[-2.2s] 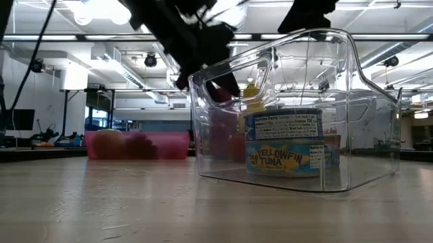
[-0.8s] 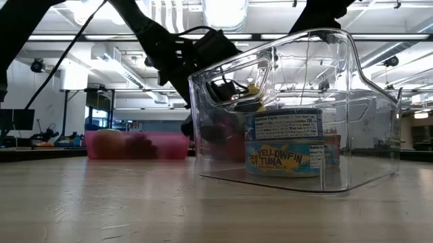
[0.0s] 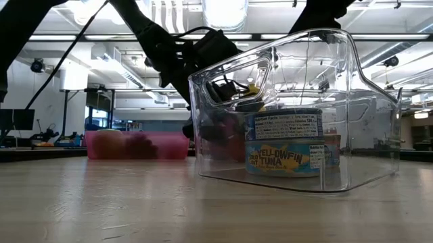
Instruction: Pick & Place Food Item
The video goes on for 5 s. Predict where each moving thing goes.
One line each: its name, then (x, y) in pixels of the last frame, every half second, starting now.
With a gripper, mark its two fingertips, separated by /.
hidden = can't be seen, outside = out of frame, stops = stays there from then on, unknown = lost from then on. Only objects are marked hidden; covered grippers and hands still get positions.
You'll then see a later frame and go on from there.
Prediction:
red strawberry: (239, 147) (238, 146) (235, 132) (219, 97) (172, 90) (163, 114) (161, 125) (159, 132) stops
robot's left gripper: (233, 146)/(253, 142) (234, 145)/(254, 140) (237, 132)/(256, 125) (208, 102)/(225, 95) (167, 84)/(183, 85) (155, 116)/(172, 118) (155, 119)/(174, 120) (156, 112)/(175, 111) (156, 64)/(169, 56) (150, 25)/(154, 19) (135, 23)/(135, 23)
robot's right gripper: (290, 36)/(290, 36) (290, 36)/(290, 36) (290, 36)/(290, 36) (289, 36)/(289, 36) (288, 35)/(289, 35) (288, 33)/(288, 34) (288, 33)/(288, 33) (292, 26)/(292, 26) (308, 0)/(308, 0) outside outside

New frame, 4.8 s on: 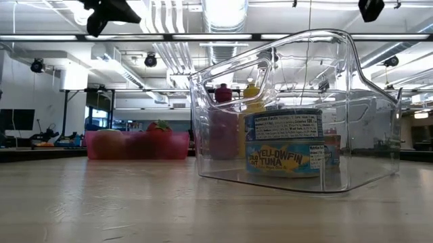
robot's left gripper: (142, 22)/(143, 20) (124, 19)/(124, 18) (106, 25)/(106, 25) (114, 45)/(114, 45) (115, 51)/(115, 51) (116, 66)/(115, 66) stops
robot's right gripper: outside outside outside outside (344, 38)/(344, 38) (340, 51)/(340, 51) stops

